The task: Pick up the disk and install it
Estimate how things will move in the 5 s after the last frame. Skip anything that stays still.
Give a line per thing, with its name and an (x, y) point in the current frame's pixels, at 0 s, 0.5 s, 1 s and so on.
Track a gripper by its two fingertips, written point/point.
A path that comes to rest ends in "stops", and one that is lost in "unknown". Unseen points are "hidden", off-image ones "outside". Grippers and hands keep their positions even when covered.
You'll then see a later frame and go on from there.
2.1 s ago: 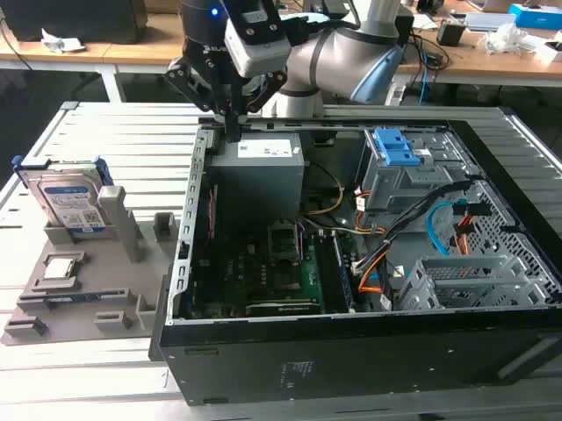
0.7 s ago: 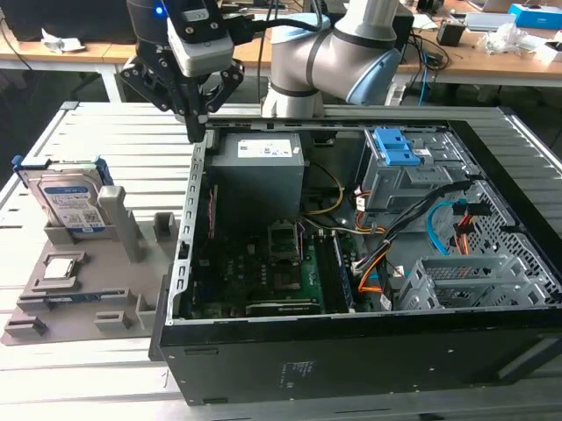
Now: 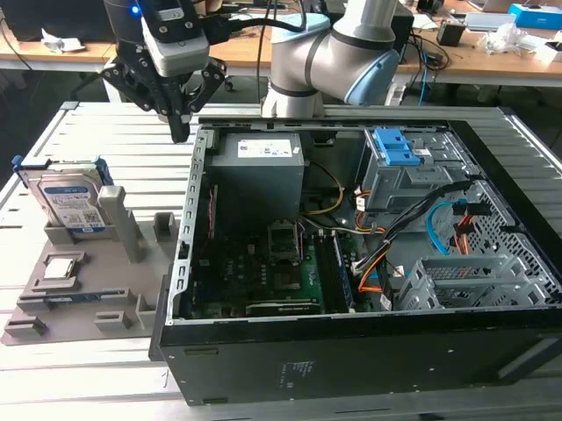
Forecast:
gripper: (188, 153)/(188, 153) (178, 154)/(178, 154) (168, 155)/(167, 155) (160, 155)/(160, 155) (153, 156)/(153, 156) (146, 156)/(145, 156) (137, 157)/(136, 157) (128, 157)/(128, 158) (118, 158)/(117, 158) (110, 159)/(109, 159) (101, 159)/(100, 159)

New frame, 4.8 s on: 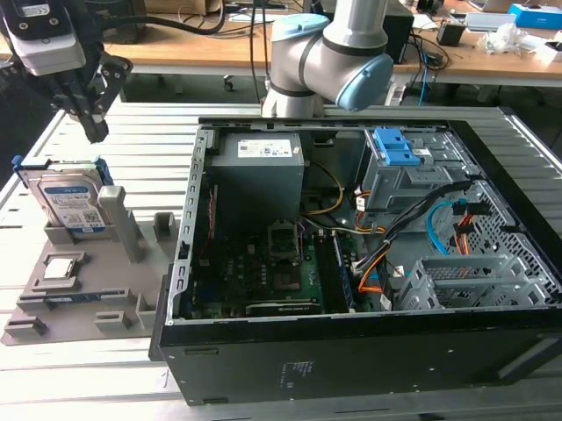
gripper: (104, 159)/(103, 159) (94, 160)/(94, 160) (86, 160)/(85, 160) (78, 161)/(78, 161) (69, 162)/(68, 162) (61, 162)/(60, 162) (47, 163)/(47, 163) (40, 164)/(39, 164) (32, 164)/(31, 164) (19, 165)/(19, 165) (8, 166)/(7, 166)

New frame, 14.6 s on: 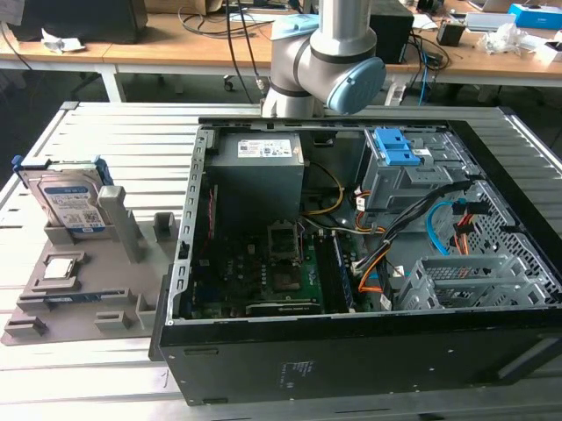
gripper: outside outside (1, 156)/outside (1, 157)/outside (10, 157)/outside (21, 160)/(6, 184) (34, 166)/(21, 189) (42, 169)/(30, 192) (51, 176)/(39, 198) (57, 182)/(45, 204) (64, 187)/(53, 209)

